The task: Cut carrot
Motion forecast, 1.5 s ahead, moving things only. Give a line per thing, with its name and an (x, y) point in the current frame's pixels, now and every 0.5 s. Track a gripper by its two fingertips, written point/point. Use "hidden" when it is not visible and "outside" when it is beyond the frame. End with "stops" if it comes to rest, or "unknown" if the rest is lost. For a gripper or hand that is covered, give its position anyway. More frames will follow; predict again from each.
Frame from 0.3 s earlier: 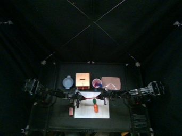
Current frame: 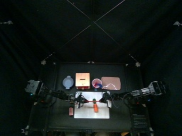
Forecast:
red knife: (93, 101) (96, 104) (98, 107) (98, 107)
robot's left gripper: (88, 101)/(88, 104) (91, 105)/(91, 107) (93, 108)/(92, 110) (93, 108)/(93, 110)
robot's right gripper: (99, 101)/(99, 100) (102, 104)/(102, 103) (104, 107)/(103, 106) (104, 106)/(104, 106)

